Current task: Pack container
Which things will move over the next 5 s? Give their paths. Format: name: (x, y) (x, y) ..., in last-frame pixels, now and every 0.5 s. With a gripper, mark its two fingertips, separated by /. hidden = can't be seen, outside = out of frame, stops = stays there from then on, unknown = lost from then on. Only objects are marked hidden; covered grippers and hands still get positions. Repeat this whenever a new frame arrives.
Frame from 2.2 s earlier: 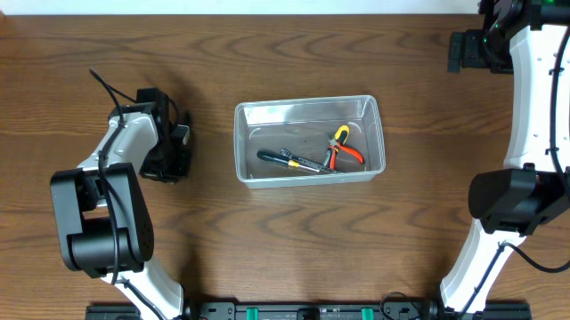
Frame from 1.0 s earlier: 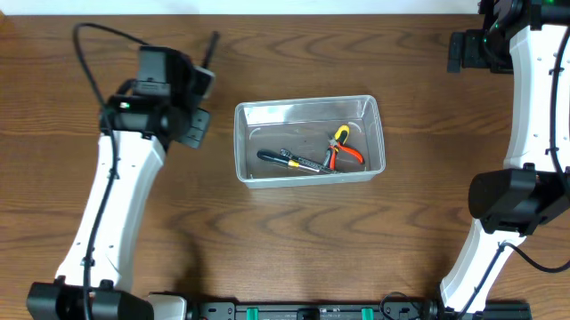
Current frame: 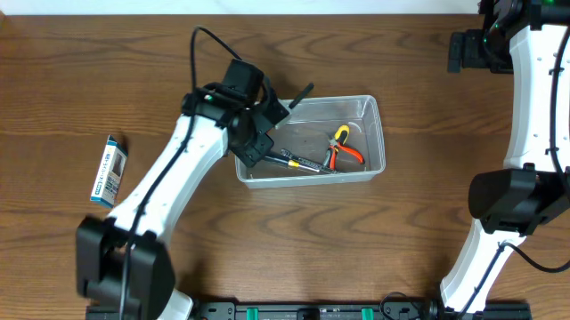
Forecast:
small black-handled hammer: (285, 110) (305, 129) (320, 144) stops
robot's left gripper: (258, 147)/(259, 147) (276, 164)/(277, 165) (274, 159)/(285, 175) (254, 90)/(276, 109) (112, 106)/(158, 109) (77, 174)/(122, 164) (93, 179)/(136, 175) (99, 181)/(140, 178) (105, 175)/(132, 173) (111, 181)/(138, 179) (118, 179)/(131, 179)

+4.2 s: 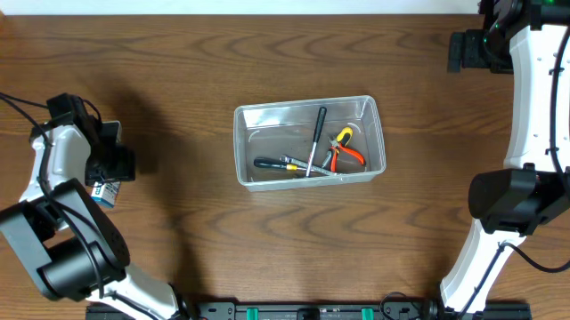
blue and white box: (109, 171) (109, 170) (110, 169) (106, 162) (110, 140) (154, 103) (201, 110) (248, 130) (275, 146) (283, 155) (281, 153)
robot's left gripper: (106, 177)/(133, 175) (112, 180)/(136, 179) (120, 179)/(129, 179) (106, 157)/(108, 156) (113, 145)/(115, 145) (157, 90)/(160, 91) (228, 108)/(230, 110) (264, 124)/(266, 125) (283, 150)/(284, 151) (284, 146)/(300, 163) (263, 109)/(291, 138)

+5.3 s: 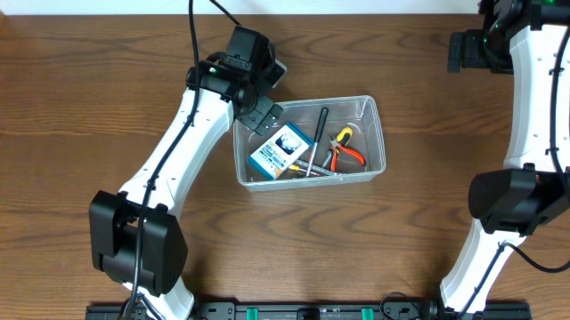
robot's left gripper: (234, 90)/(267, 117) (156, 70)/(204, 76) (89, 84)/(139, 74) stops
robot's right gripper: (455, 65)/(507, 67) (455, 65)/(507, 67) (455, 65)/(507, 67) (455, 65)/(507, 67) (456, 61)/(509, 62) (480, 46)/(556, 44) (524, 72)/outside (457, 119)/(523, 120) (439, 157)/(494, 160) (428, 165)/(480, 167) (426, 170)/(477, 171)

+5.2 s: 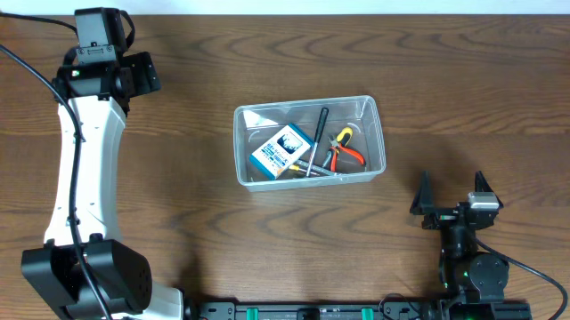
robot's left gripper: (89, 84)/(139, 74) (89, 84)/(139, 74) (89, 84)/(139, 74) (89, 84)/(139, 74) (89, 84)/(139, 74) (89, 79)/(138, 68) (32, 46)/(96, 23) (26, 156)/(90, 125) (98, 173)/(139, 149) (127, 185)/(162, 164) (132, 190)/(166, 170)

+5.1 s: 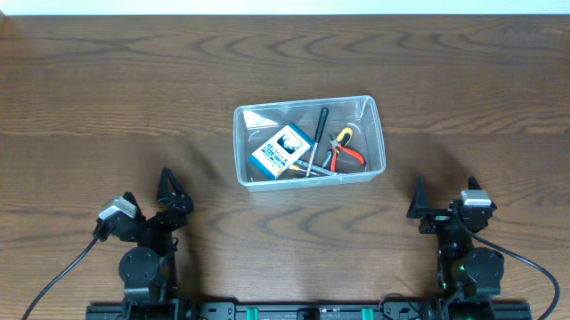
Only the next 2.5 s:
robot's left gripper: (132, 190)/(166, 171) (134, 191)/(168, 172) (135, 186)/(181, 175) stops

